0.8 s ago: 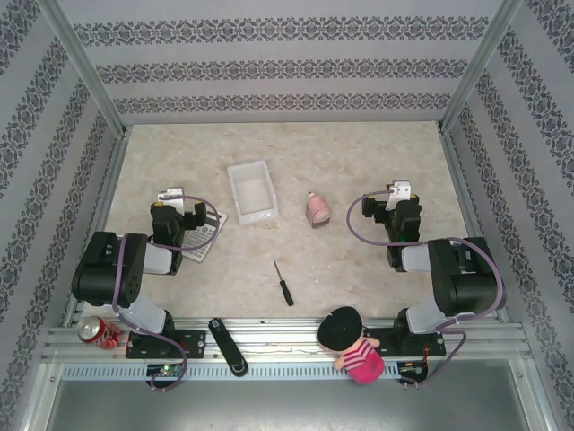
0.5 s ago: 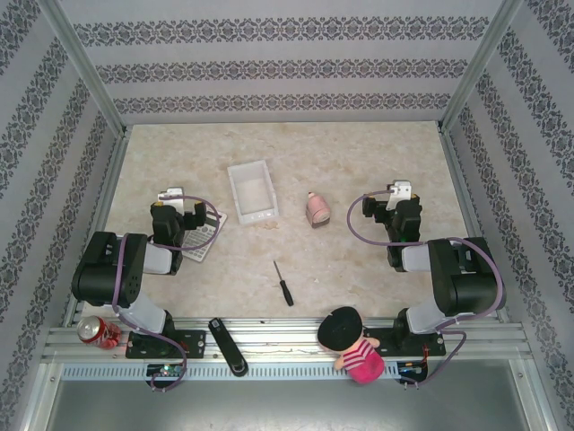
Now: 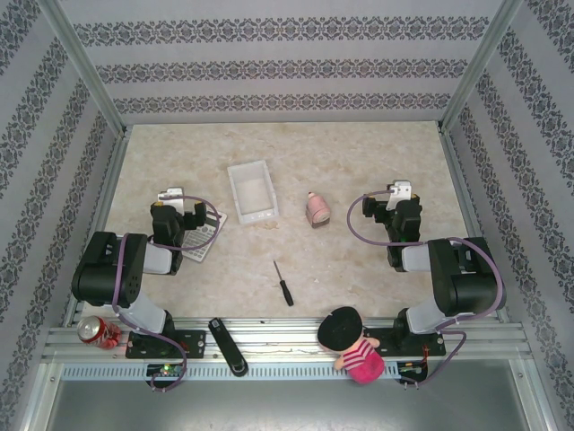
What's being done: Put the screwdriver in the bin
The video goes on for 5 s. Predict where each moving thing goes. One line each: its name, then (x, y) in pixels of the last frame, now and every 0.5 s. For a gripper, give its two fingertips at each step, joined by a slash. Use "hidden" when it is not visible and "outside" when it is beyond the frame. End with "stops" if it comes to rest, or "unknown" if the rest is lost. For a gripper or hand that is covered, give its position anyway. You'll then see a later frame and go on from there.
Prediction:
black-handled screwdriver: (284, 285) (284, 285) (284, 285) (284, 285) (284, 285) (284, 285) (284, 285) (284, 285) (284, 285) (275, 256) (263, 222)
left gripper: (158, 205)/(199, 203) (163, 204)/(204, 204) (177, 187)/(209, 183) (189, 194)/(207, 187) (191, 205)/(205, 191) (192, 211)/(207, 197) (194, 213)/(209, 198) (194, 214)/(209, 199) (192, 215)/(207, 201) (191, 214)/(206, 199) (190, 212)/(205, 197)
right gripper: (367, 197)/(414, 197) (372, 194)/(419, 197) (375, 174)/(414, 180) (335, 214)/(361, 217) (290, 253)/(310, 253) (273, 290)/(293, 285) (275, 298)/(296, 291) (280, 299)/(294, 293) (283, 297)/(291, 294) (273, 268)/(281, 264) (262, 234)/(270, 230)

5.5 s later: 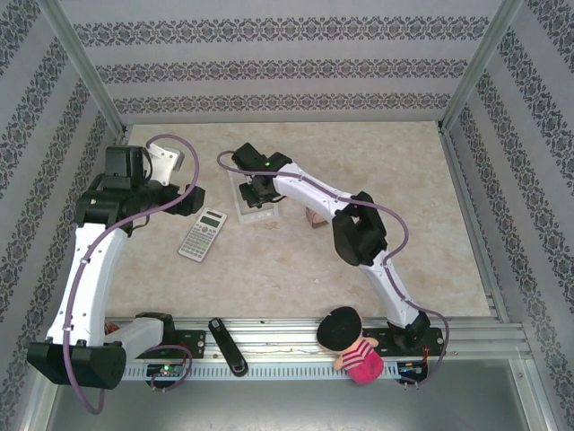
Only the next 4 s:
left gripper: (188, 210)/(204, 195) (189, 211)/(204, 196) (190, 212)/(204, 197) (188, 211)/(202, 195) (178, 205)/(194, 191) (166, 199)/(189, 190) (161, 203)/(191, 198) (156, 208)/(193, 205) (152, 211)/(195, 210)
right gripper: (251, 202)/(259, 198) (250, 205)/(262, 200) (249, 205)/(264, 200) (251, 191)/(270, 187) (292, 185)/(316, 185) (358, 206)/(390, 208) (368, 206)/(406, 212) (377, 207)/(422, 215) (384, 207)/(434, 218)

